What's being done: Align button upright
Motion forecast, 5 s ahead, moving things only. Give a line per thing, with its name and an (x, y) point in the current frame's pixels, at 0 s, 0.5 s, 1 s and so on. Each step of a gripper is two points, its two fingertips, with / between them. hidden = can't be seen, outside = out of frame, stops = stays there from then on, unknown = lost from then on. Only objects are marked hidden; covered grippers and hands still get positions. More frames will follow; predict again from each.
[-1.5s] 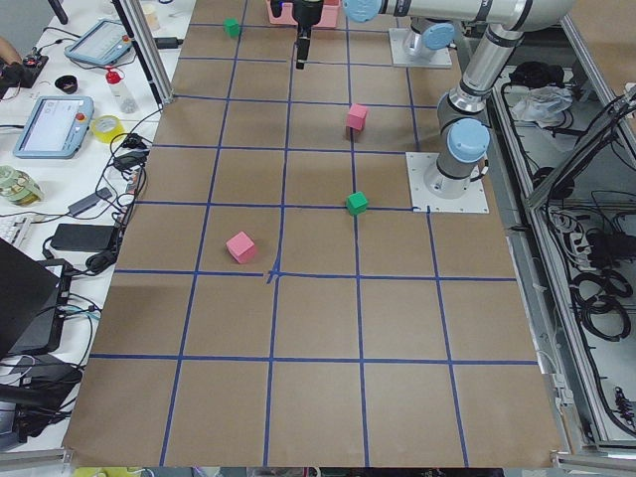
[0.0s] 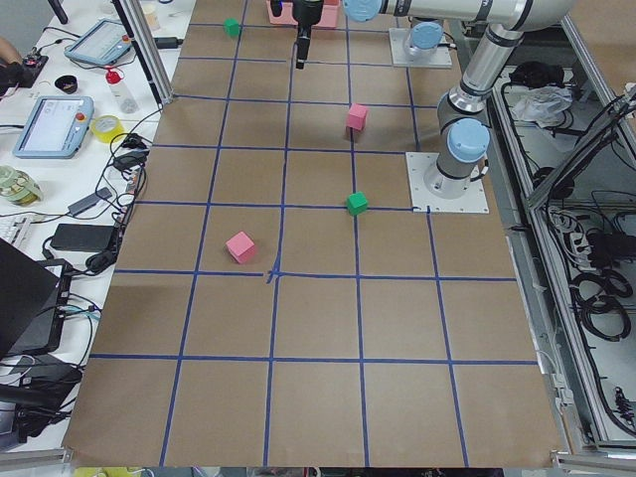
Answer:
robot's right gripper: outside outside outside outside outside outside (295, 0)/outside (295, 5)/outside (296, 7)/outside stops

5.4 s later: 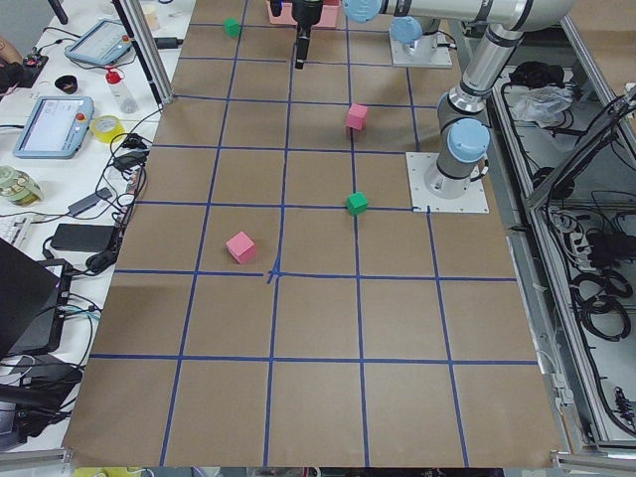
yellow-capped push button: hidden hidden hidden hidden hidden (276, 26) (277, 55) (279, 91) (282, 98) (286, 101) (287, 102)
robot's right gripper: (297, 10)/(299, 3) (296, 7)/(297, 3) outside outside outside (268, 35)/(270, 30) (269, 78)/(272, 73) (273, 97)/(275, 92) (275, 101)/(278, 96) (279, 103)/(281, 98) (282, 104)/(284, 99)

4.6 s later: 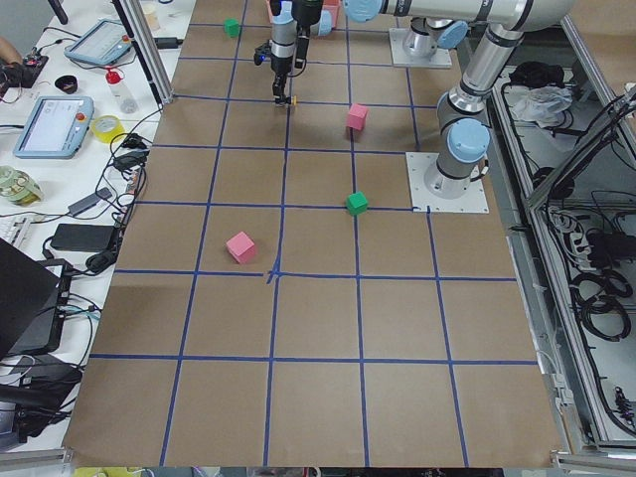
robot's left gripper: (298, 69)/(299, 50) (298, 68)/(298, 49) (297, 64)/(298, 45) (292, 71)/(293, 52) (285, 87)/(287, 69) (289, 99)/(293, 82) (297, 107)/(299, 91) (301, 111)/(303, 96) (299, 111)/(300, 97) (298, 107)/(298, 92) (295, 113)/(296, 99)
robot's right gripper: (279, 103)/(281, 98) (282, 104)/(285, 98) (279, 96)/(284, 84) (279, 51)/(282, 38) outside outside stops

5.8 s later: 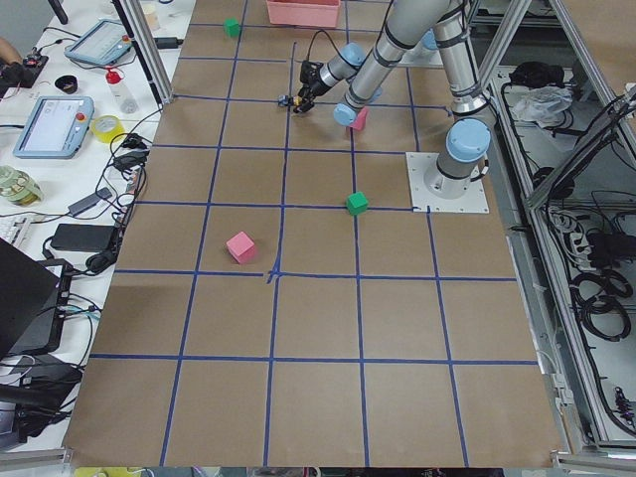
yellow-capped push button: (288, 101) (285, 100) (283, 100) (282, 99) (279, 96) (276, 91) (276, 87) hidden hidden hidden hidden
robot's left gripper: (292, 110)/(293, 97) (289, 105)/(291, 91) (286, 106)/(287, 92) (286, 107)/(287, 95) (285, 105)/(286, 98) (278, 94)/(278, 89) (285, 89)/(284, 82) (298, 81)/(293, 76) (289, 85)/(282, 81) (291, 87)/(284, 84) (295, 90)/(288, 87)

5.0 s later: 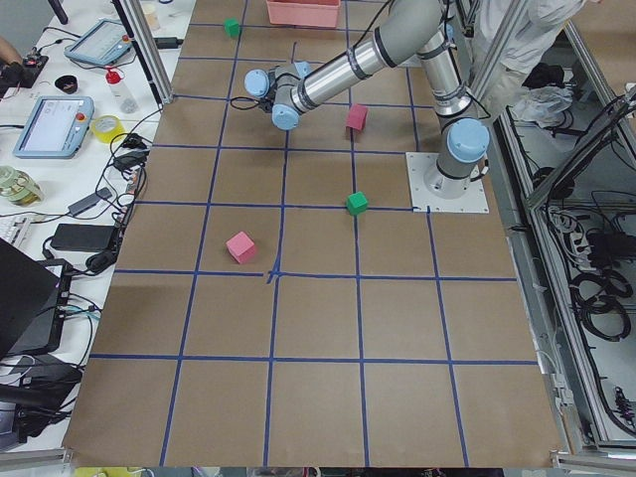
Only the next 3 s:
robot's left gripper: (295, 90)/(288, 87) (295, 93)/(288, 90) (291, 93)/(272, 81) (295, 76)/(279, 59) (315, 68)/(310, 49) (310, 67)/(313, 49) (300, 73)/(302, 55)

